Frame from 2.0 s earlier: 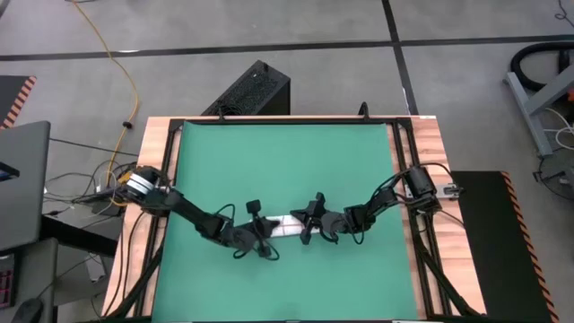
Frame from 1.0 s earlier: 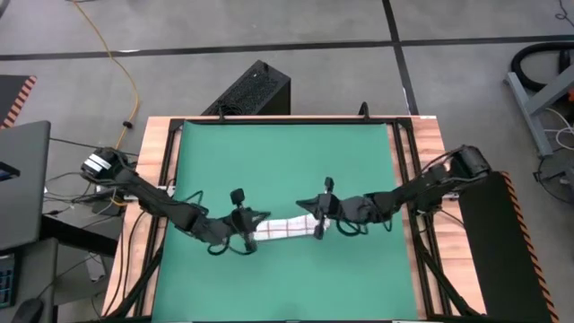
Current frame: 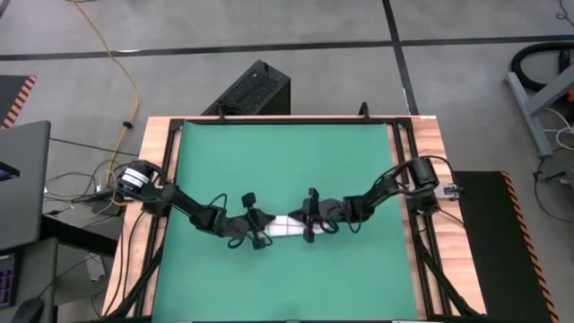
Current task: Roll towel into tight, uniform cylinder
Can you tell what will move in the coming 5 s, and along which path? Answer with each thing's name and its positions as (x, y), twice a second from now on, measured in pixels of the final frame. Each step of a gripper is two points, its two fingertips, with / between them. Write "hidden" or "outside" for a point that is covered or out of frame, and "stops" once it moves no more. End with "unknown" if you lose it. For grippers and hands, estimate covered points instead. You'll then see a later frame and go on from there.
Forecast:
robot's right gripper: (289, 216)/(289, 216) (291, 210)/(291, 209) (292, 208)/(293, 207) (293, 206)/(293, 206) (292, 202)/(293, 202) (297, 194)/(297, 193) (312, 205)/(312, 204) (311, 212)/(311, 212) (311, 212)/(312, 211) (311, 211)/(311, 211) (311, 204)/(311, 203)

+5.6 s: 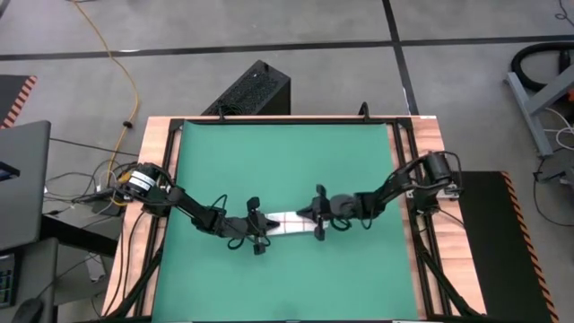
robot's left gripper: (279, 223)/(279, 223) (279, 223)/(279, 223) (277, 221)/(277, 221) (262, 206)/(262, 206) (232, 209)/(232, 209) (217, 202)/(217, 202) (220, 207)/(220, 207) stops
robot's right gripper: (296, 213)/(296, 213) (303, 217)/(303, 217) (301, 215)/(302, 213) (304, 205)/(304, 202) (339, 191)/(340, 188) (368, 186)/(368, 184) (365, 190)/(365, 187) stops

